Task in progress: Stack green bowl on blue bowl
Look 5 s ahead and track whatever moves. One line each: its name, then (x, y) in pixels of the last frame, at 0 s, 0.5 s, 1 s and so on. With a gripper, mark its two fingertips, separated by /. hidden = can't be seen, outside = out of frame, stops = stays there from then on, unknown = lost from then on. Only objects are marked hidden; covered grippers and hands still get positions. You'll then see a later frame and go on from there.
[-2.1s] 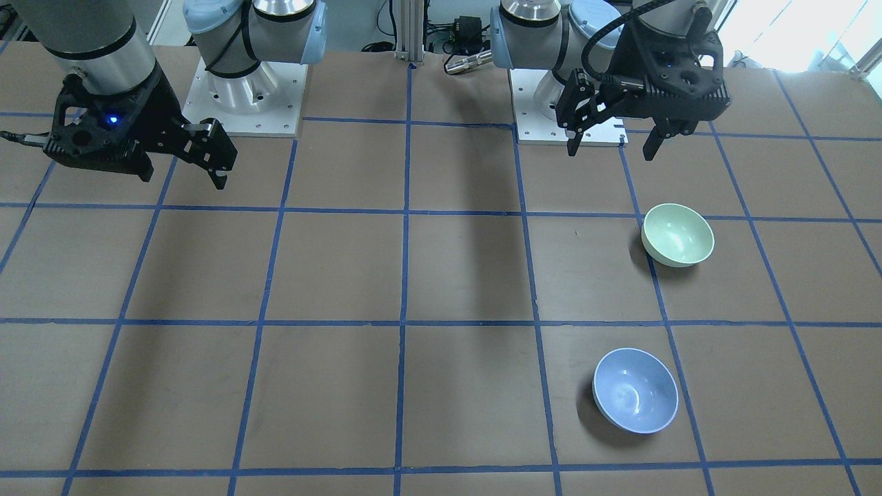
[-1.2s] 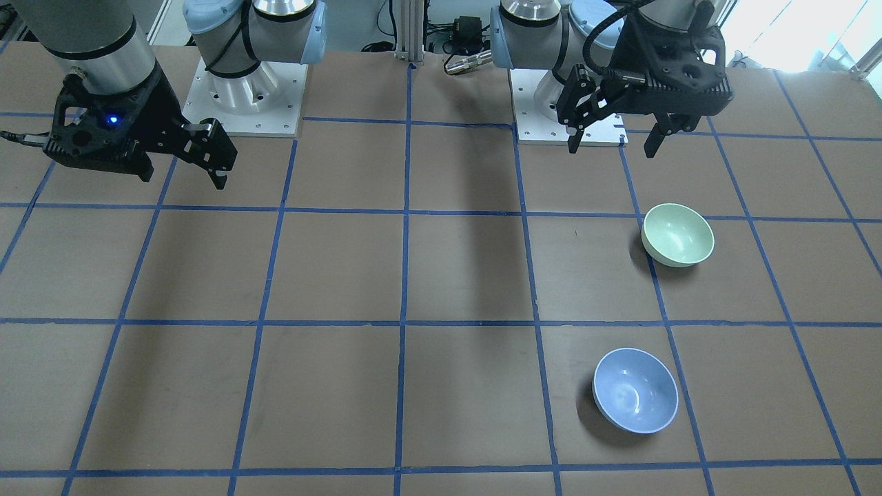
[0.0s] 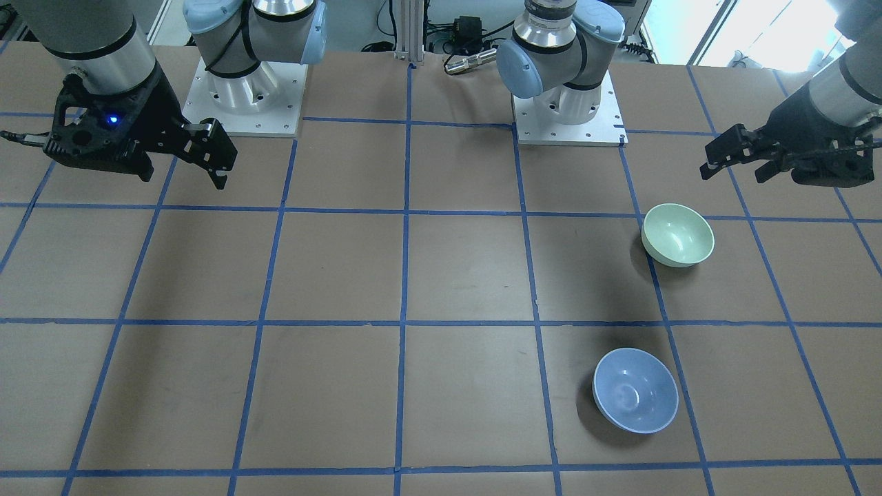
robot's left gripper: (753, 179)/(702, 176) (755, 207)/(712, 202) (731, 228)/(692, 224) (719, 241)/(683, 235) (712, 245)/(677, 239) (704, 247)/(677, 242) (697, 248)/(677, 244) (691, 247)/(682, 245) (689, 247)/(686, 246) stops

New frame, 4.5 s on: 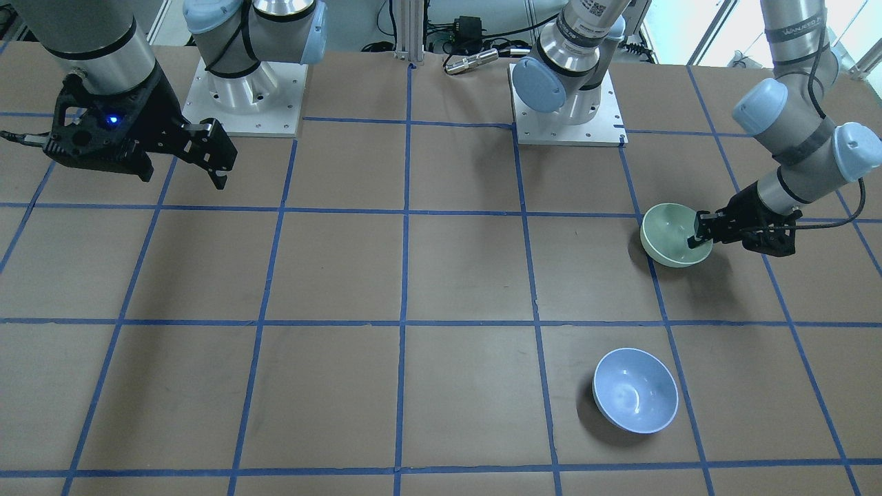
green bowl: (677, 234) (680, 234) (691, 239) (706, 247) (716, 260) (692, 306) (668, 352) (663, 364) (660, 374) (658, 378) (652, 382)
robot's left gripper: (691, 246)/(688, 246) (695, 245)/(691, 244) (698, 245)/(695, 244) (716, 249)/(713, 249) (732, 269)/(729, 269) (699, 306)/(696, 305) (683, 356)/(680, 356) (681, 374)/(678, 374) (675, 377)/(672, 378) stops

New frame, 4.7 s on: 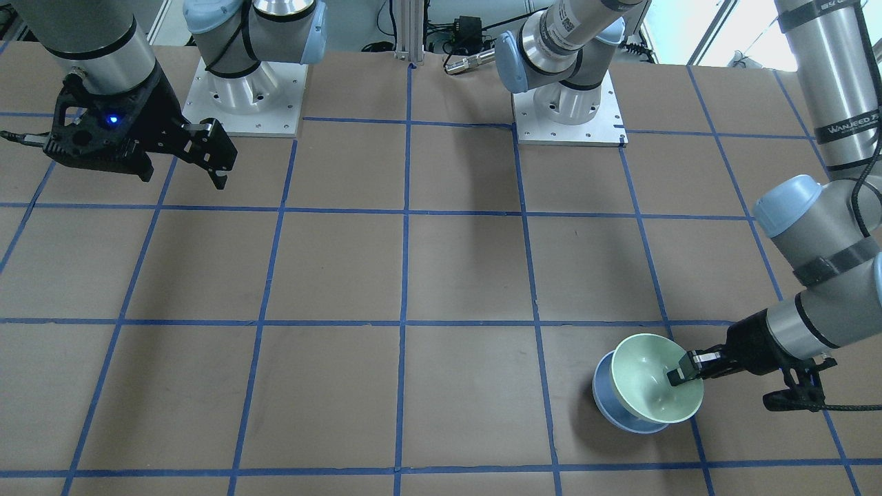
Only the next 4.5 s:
robot's left gripper: (672, 381)/(669, 381) (675, 383)/(669, 384) (688, 381)/(666, 382) (693, 359)/(649, 360) (658, 296)/(594, 295) (639, 201)/(567, 197) (648, 172)/(576, 168) (651, 176)/(580, 172) (655, 179)/(583, 174) (664, 179)/(593, 176)

